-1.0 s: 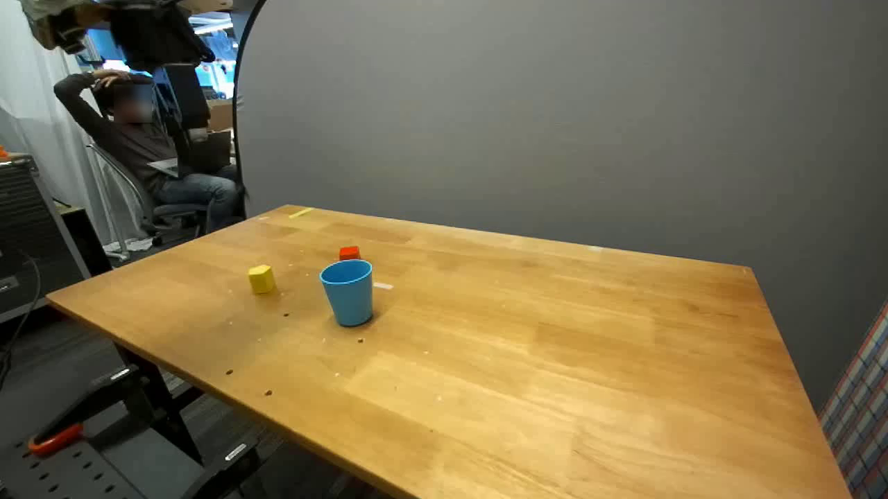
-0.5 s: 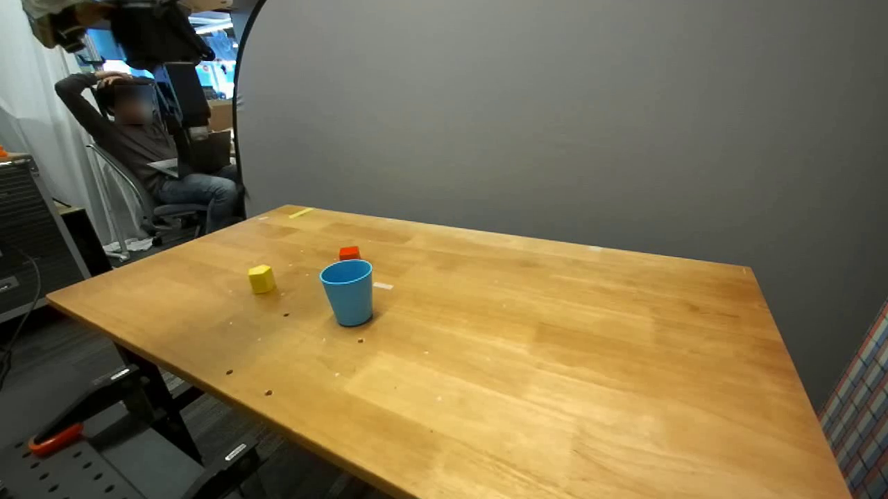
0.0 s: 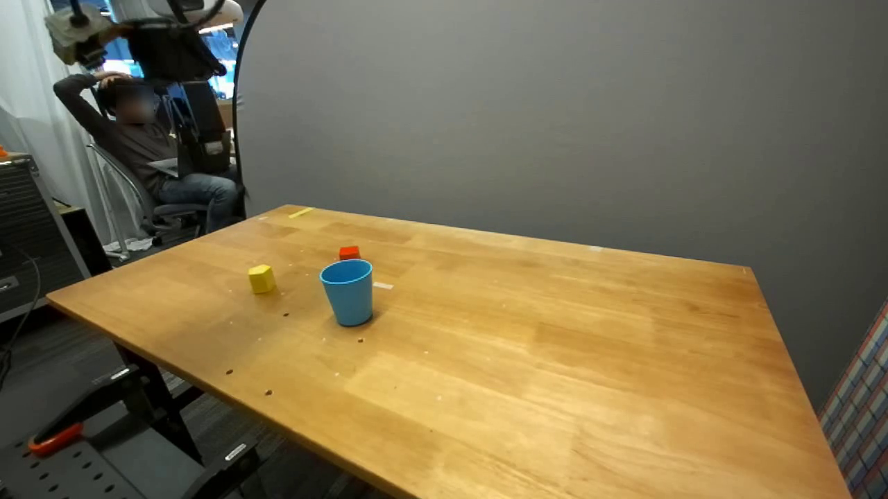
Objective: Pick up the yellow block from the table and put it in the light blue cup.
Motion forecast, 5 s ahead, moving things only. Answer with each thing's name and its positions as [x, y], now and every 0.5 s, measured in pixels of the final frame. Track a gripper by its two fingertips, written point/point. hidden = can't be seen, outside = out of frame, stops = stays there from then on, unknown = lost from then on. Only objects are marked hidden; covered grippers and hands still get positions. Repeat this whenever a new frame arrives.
yellow block: [261, 279] [261, 279] [261, 279] [261, 278] [262, 276] [262, 276] [258, 266] [286, 234] [330, 232] hidden hidden
gripper: [221, 172]/[205, 172] [244, 253]/[225, 241] [251, 290]/[230, 279] [267, 288]/[245, 280] [280, 283]/[262, 278] [279, 286]/[267, 280] [268, 279]/[263, 275] [292, 244]/[293, 239] [345, 242]/[351, 235] [346, 260]/[355, 253] [328, 259]/[344, 246]

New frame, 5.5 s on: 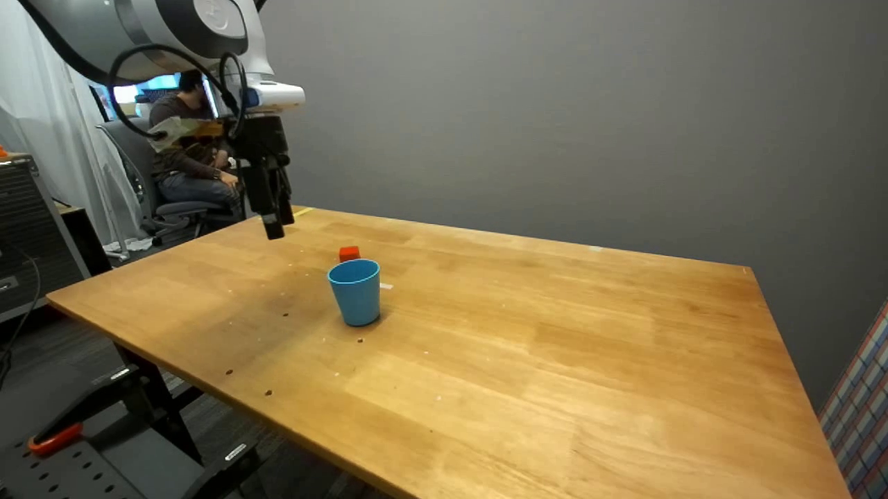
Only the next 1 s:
gripper: [279, 238]/[289, 225] [244, 211]/[245, 203] [245, 193]/[242, 189]

